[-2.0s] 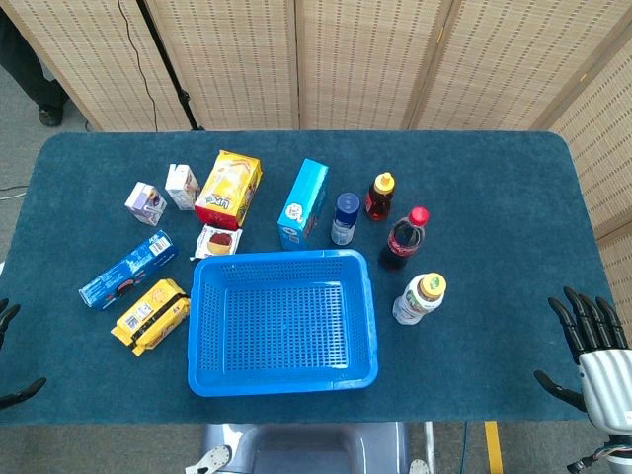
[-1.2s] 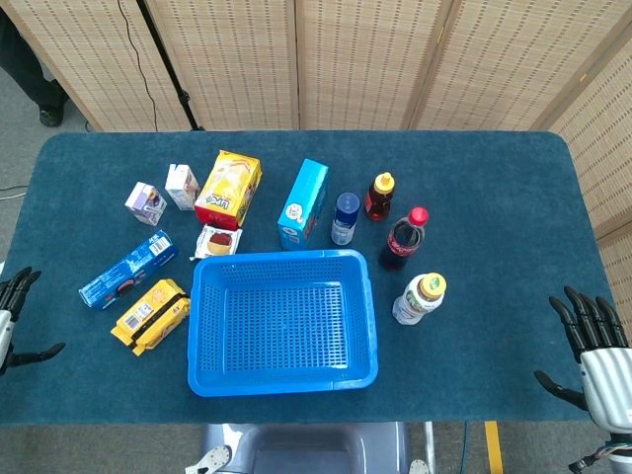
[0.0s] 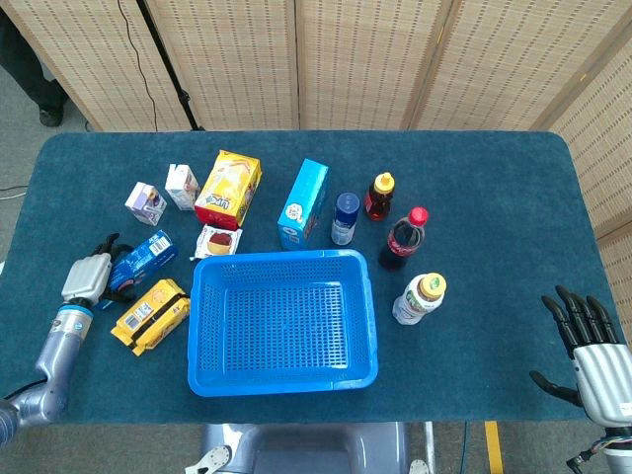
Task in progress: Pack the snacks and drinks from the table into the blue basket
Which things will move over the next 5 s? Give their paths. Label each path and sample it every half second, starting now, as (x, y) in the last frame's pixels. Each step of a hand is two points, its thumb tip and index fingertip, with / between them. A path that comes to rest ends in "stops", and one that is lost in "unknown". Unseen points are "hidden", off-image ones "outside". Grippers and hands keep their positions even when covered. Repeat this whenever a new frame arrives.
long blue cookie box: (128, 270) (117, 264) (185, 288) (276, 304) (293, 287) (290, 293) stops
left robot hand: (133, 296)/(132, 249) (122, 279)/(112, 245) (176, 306)/(186, 269) (258, 319)/(281, 286) (284, 299)/(303, 264) (289, 296)/(315, 244) (232, 286)/(252, 227) (129, 294)/(133, 230) (46, 322)/(32, 257) (41, 324)/(24, 257) (41, 323)/(23, 256)
right robot hand: (530, 372)/(542, 297) (532, 371)/(546, 295) (533, 371)/(547, 295) (535, 370)/(549, 294) (538, 366)/(554, 290) (537, 366)/(553, 289) (537, 365)/(555, 288) (523, 359)/(539, 280) (484, 353)/(486, 272) (456, 332)/(455, 257) (424, 325)/(420, 264)

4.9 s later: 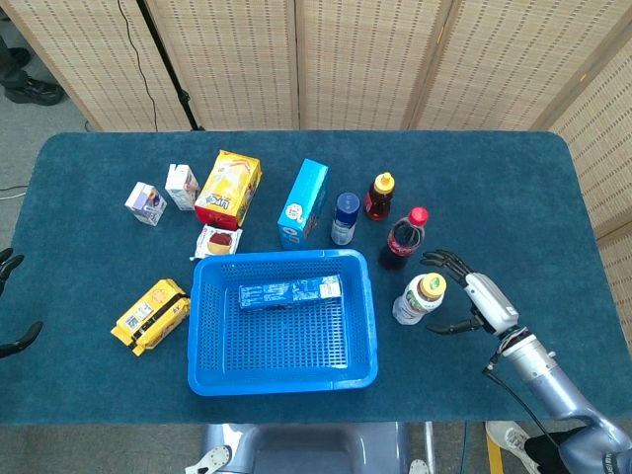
long blue cookie box: (290, 293) (290, 293) (290, 293) (290, 293) (290, 293) (290, 293) (290, 296) (288, 307) stops
white bottle with yellow cap: (418, 299) (420, 302) (421, 296) (362, 305) (354, 311) (344, 309) (339, 310) (343, 321) stops
left robot hand: (41, 323)/(24, 257) (39, 321)/(21, 255) (41, 323)/(23, 257) (41, 325)/(25, 259) (43, 326)/(27, 259) (43, 327)/(28, 261) (44, 329)/(28, 262) (50, 332)/(37, 264) (55, 333)/(43, 266) stops
right robot hand: (427, 327)/(421, 261) (416, 315)/(420, 277) (417, 314)/(421, 272) (358, 324)/(357, 279) (350, 329)/(346, 288) (356, 333)/(351, 276) (408, 306)/(410, 222) (472, 249)/(489, 167) (427, 254)/(435, 183) (402, 250)/(406, 206) (406, 241)/(410, 204)

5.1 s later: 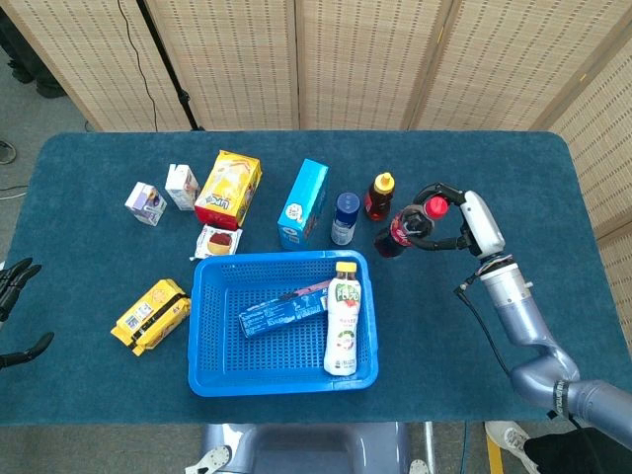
cola bottle with red cap: (408, 228) (364, 278) (322, 323) (314, 330) (310, 313) stops
yellow snack packet: (151, 316) (151, 316) (151, 316) (151, 316) (151, 316) (151, 316) (152, 316) (153, 314) (153, 300) (144, 277) (193, 277)
left robot hand: (52, 333)/(41, 267) (56, 340)/(47, 273) (56, 338)/(48, 271) (56, 337)/(48, 270) (70, 335)/(68, 269) (100, 336)/(108, 273) (135, 346)/(144, 284) (162, 343)/(166, 279) (163, 325)/(160, 264) (156, 304)/(151, 238) (195, 309)/(205, 241)
right robot hand: (408, 239)/(413, 202) (372, 294)/(367, 248) (323, 334)/(316, 292) (324, 344)/(314, 287) (379, 328)/(373, 247) (456, 335)/(464, 259) (486, 367)/(501, 295) (489, 370)/(505, 296) (494, 370)/(514, 294) (491, 369)/(510, 294) (491, 368)/(509, 293)

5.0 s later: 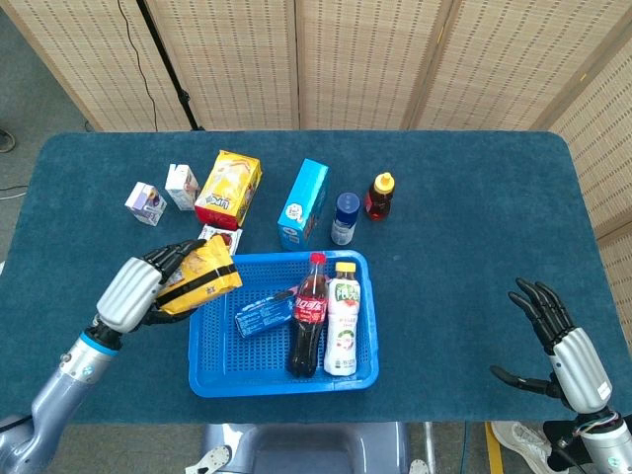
yellow snack packet: (193, 277) (252, 289) (254, 294) stops
small purple drink carton: (146, 203) (146, 203) (146, 203) (146, 203) (146, 203) (146, 203) (147, 204) (141, 203) (139, 196) (199, 274) (234, 333)
left robot hand: (195, 309)/(205, 241) (246, 320)/(270, 259) (228, 313)/(247, 254) (172, 270)/(172, 205) (132, 233)/(127, 172) (146, 223)/(141, 167) (152, 221)/(146, 178) (145, 216)/(145, 185) (141, 211)/(145, 177) (190, 293)/(210, 261) (223, 351)/(251, 327)
right robot hand: (491, 368)/(509, 293) (492, 367)/(509, 292) (489, 366)/(507, 291) (483, 367)/(498, 293) (480, 362)/(492, 288) (479, 355)/(491, 282) (477, 351)/(488, 279) (478, 351)/(490, 278) (476, 353)/(488, 279) (480, 353)/(494, 279) (484, 350)/(501, 276)

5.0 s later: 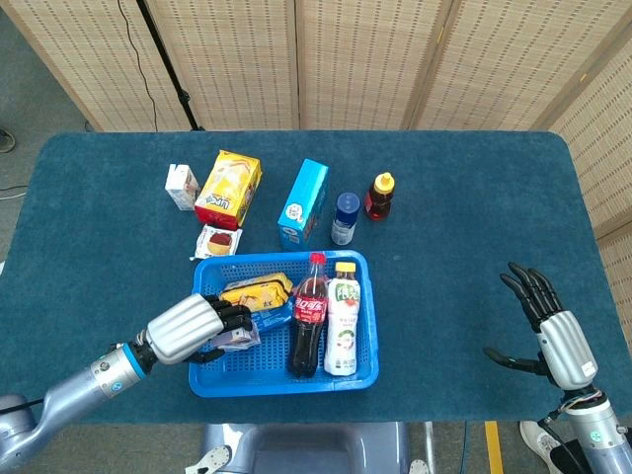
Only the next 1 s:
small purple drink carton: (234, 333) (241, 351) (242, 350)
left robot hand: (223, 351)/(251, 327) (217, 351)/(256, 299) (102, 332)/(103, 266)
right robot hand: (484, 350)/(501, 276) (486, 349)/(504, 276) (492, 344)/(513, 272)

